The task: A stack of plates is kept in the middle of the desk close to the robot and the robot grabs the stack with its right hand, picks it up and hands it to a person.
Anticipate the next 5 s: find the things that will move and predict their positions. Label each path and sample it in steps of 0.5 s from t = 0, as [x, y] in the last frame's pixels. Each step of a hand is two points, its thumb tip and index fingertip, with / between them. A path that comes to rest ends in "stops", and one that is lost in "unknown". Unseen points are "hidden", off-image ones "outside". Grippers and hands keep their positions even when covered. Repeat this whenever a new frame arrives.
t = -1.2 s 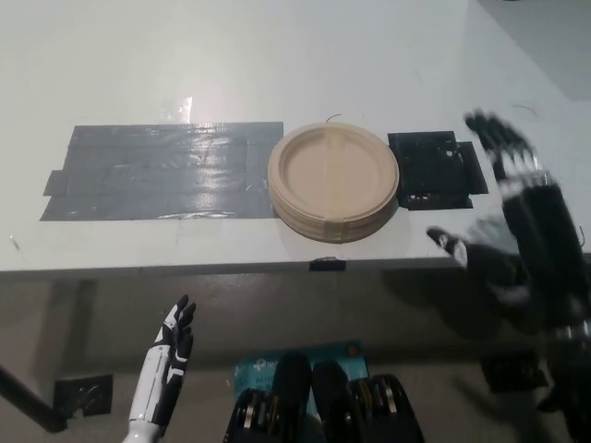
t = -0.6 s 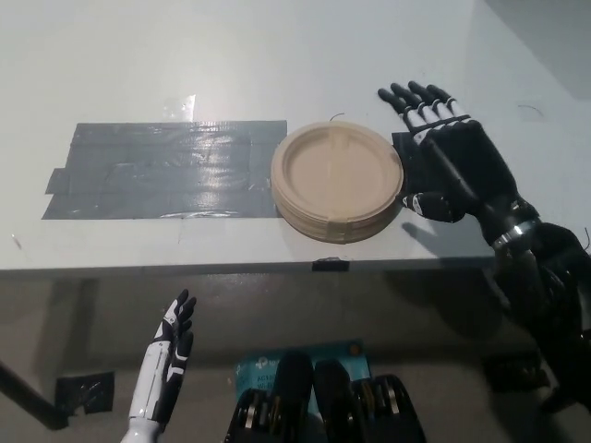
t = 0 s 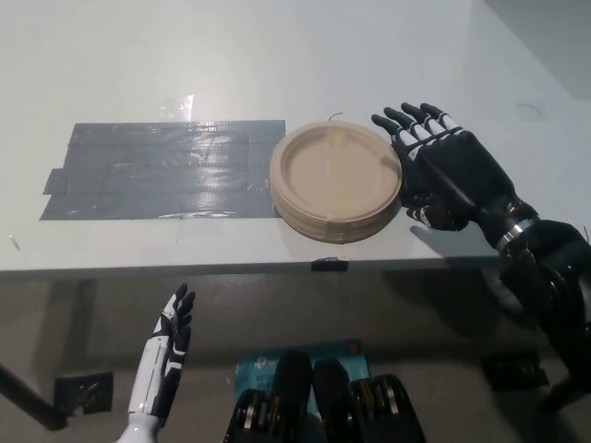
stack of beige plates: [334, 182] [334, 182] [334, 182] [334, 182] [334, 182] [329, 177] [324, 164] [330, 150] [342, 111] [337, 94] [323, 101]
left robot hand: [186, 328]/[184, 285] [184, 327]/[183, 284] [184, 325]/[183, 282] [184, 323]/[183, 281] [184, 322]/[183, 280] [184, 320]/[183, 278] [185, 319]/[184, 276] [186, 317]/[185, 274] [186, 312]/[185, 268] stops
right robot hand: [408, 212]/[373, 117] [404, 226]/[367, 136] [390, 233]/[353, 145] [380, 233]/[345, 149] [375, 231]/[343, 153] [369, 225]/[341, 166] [356, 214]/[339, 175] [342, 206]/[340, 168] [347, 169]/[351, 126] [344, 163]/[351, 115] [325, 158]/[331, 114]
human hand: outside outside outside outside outside outside outside outside outside [366, 24]/[344, 12] [339, 41]/[315, 39]

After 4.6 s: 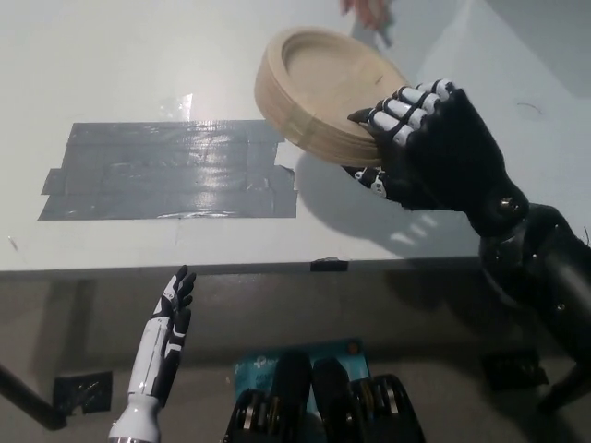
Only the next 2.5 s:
stack of beige plates: [335, 97] [319, 102] [325, 81] hidden hidden hidden
right robot hand: [341, 164]/[348, 117] [321, 157]/[326, 113] [321, 131]/[328, 89] [326, 147]/[320, 78] [337, 175]/[328, 82] [347, 183]/[345, 84]
human hand: [366, 24]/[344, 12] [332, 45]/[308, 46] [336, 34]/[302, 34] outside outside outside

